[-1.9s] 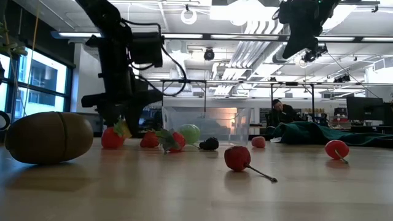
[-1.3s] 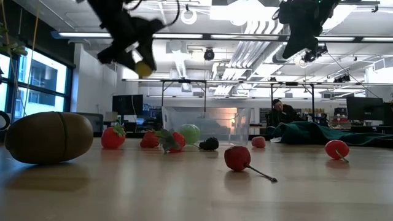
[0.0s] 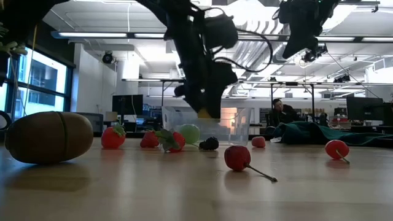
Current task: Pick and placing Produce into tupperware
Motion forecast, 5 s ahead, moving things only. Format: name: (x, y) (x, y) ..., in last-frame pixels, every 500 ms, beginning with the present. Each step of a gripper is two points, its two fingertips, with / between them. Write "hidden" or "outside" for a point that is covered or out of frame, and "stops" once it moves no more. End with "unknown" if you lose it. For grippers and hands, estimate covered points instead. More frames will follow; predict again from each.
yellow lemon: (206, 117) (206, 122) (206, 127) (206, 133) (207, 133) (203, 133) (203, 133) (208, 133) (214, 133) stops
green lime: (189, 134) (187, 134) (186, 134) (185, 134) (184, 133) (181, 133) stops
robot's left gripper: (207, 121)/(217, 122) (206, 126)/(215, 128) (205, 121)/(212, 126) (204, 121)/(212, 126) (201, 110)/(210, 107) (150, 64)/(156, 60) (118, 79)/(122, 76) (110, 103)/(109, 96) (116, 121)/(114, 116) (120, 122)/(119, 118) (119, 123)/(118, 118)

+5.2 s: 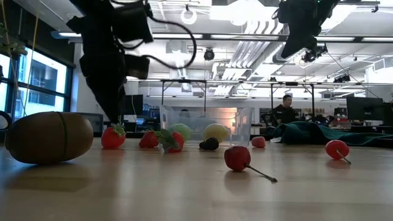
red strawberry with green leaves: (113, 138) (113, 138) (113, 138) (114, 137) (113, 137) (112, 137) (119, 122) (142, 98) (173, 90) (197, 92) (196, 120)
robot's left gripper: (117, 128)/(115, 124) (116, 142)/(115, 139) (118, 144)/(116, 142) (117, 144)/(116, 143) (117, 144)/(116, 143) (115, 144)/(114, 143) (119, 134)/(120, 133) (149, 79)/(154, 74) (183, 48)/(187, 44) (199, 100)/(201, 102) (196, 125)/(198, 129)

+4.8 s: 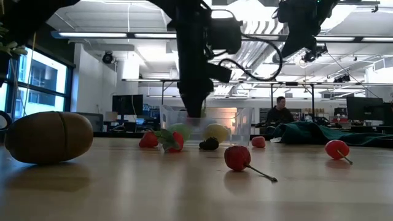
red strawberry with green leaves: (195, 118) (196, 123) (197, 125) (196, 130) (193, 134) stops
robot's left gripper: (195, 120)/(196, 124) (196, 125)/(198, 129) (196, 127)/(198, 131) (196, 126)/(198, 132) (195, 117)/(197, 122) (190, 70)/(194, 66) (158, 60)/(159, 53) (99, 66)/(106, 56) (64, 76)/(88, 65) (57, 104)/(80, 103) (56, 117)/(74, 119)

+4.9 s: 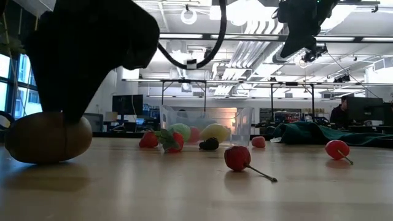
brown kiwi: (48, 138) (45, 138) (40, 138) (39, 138) (38, 138) (38, 138) (38, 138) (38, 138) (37, 138) (42, 130) (50, 121)
robot's left gripper: (53, 118)/(73, 120) (52, 116)/(69, 119) (44, 125)/(60, 131) (45, 125)/(61, 131) (42, 124)/(59, 131) (38, 131)/(53, 141) (37, 139)/(50, 152) (39, 138)/(48, 151) (38, 139)/(48, 149) (37, 139)/(46, 149) (34, 139)/(42, 148)

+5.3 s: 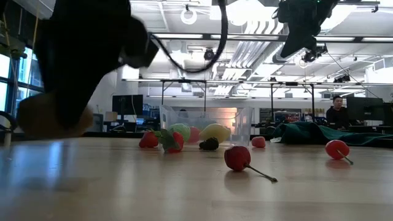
brown kiwi: (55, 115) (143, 34) (193, 36) (216, 93) (212, 117) (209, 119) (206, 121) (218, 131) stops
robot's left gripper: (60, 117)/(70, 123) (148, 34)/(161, 31) (196, 11)/(206, 4) (213, 98)/(221, 96) (211, 119)/(218, 118) (205, 120)/(212, 120) (202, 120)/(209, 120) (209, 119)/(216, 118) (207, 113)/(214, 111) (190, 76)/(195, 70) (174, 42)/(178, 37)

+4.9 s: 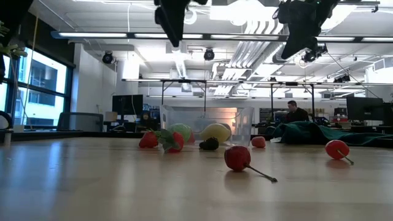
robot's left gripper: (175, 46)/(178, 40) (175, 47)/(180, 41) (159, 66)/(162, 59) (140, 108)/(141, 103) (148, 116)/(149, 113) (149, 123)/(149, 122) (152, 134)/(151, 133) (146, 140)/(145, 139) (150, 139)/(150, 139) (153, 142)/(154, 141) (154, 147)/(154, 146)

